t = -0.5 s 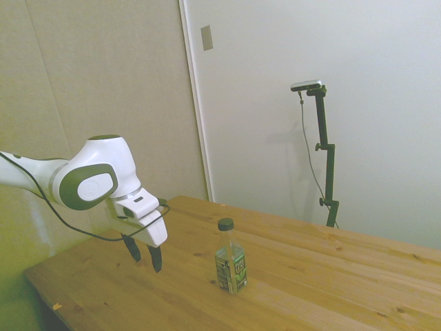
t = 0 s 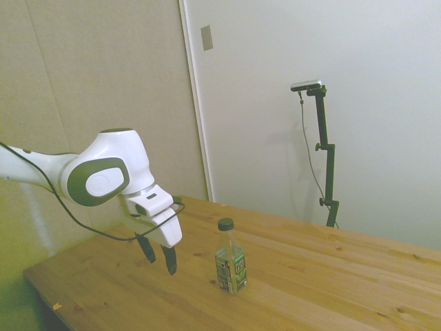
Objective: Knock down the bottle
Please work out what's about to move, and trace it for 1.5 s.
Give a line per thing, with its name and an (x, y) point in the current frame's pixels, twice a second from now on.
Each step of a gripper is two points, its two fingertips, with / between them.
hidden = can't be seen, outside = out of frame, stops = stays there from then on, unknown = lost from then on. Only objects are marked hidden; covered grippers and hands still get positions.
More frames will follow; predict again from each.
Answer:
robot gripper: (152, 262)/(172, 274) (178, 251)/(192, 260) (199, 246)/(205, 250) (212, 243)/(214, 243)

